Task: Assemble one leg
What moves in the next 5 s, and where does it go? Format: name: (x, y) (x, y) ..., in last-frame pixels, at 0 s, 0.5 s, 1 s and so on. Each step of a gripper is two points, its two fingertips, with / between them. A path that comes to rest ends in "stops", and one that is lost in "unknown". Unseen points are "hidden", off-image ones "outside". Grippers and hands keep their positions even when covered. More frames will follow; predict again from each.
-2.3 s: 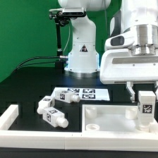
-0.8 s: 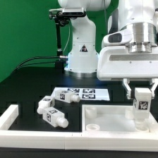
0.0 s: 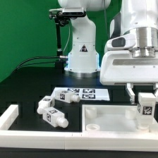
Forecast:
white table leg with tags: (146, 111) (144, 116) (144, 116) stops
gripper: (139, 104)/(151, 104) (138, 109)/(150, 109) (134, 109)/(153, 109) (128, 101)/(157, 101) (128, 108)/(157, 109) (136, 110)/(154, 112) (138, 110)/(150, 113) (138, 109)/(144, 113) (134, 106)/(155, 113) (134, 107)/outside (132, 110)/outside

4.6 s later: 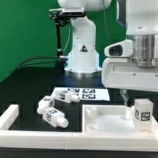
gripper: (132, 107)/outside (132, 110)/outside (138, 110)/(151, 111) (139, 109)/(148, 113) (142, 109)/(147, 114) (140, 108)/outside (129, 111)/outside (135, 111)/(154, 111) (139, 111)/(151, 113) (142, 110)/(148, 114) (135, 107)/(157, 113)

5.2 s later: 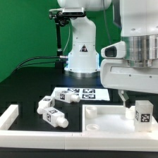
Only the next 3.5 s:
gripper: (132, 108)/outside (127, 110)/(157, 110) (129, 112)/(154, 109) (136, 111)/(149, 111) (139, 109)/(149, 113) (142, 108)/(150, 113) (147, 110)/(148, 114) (146, 110)/(144, 114)

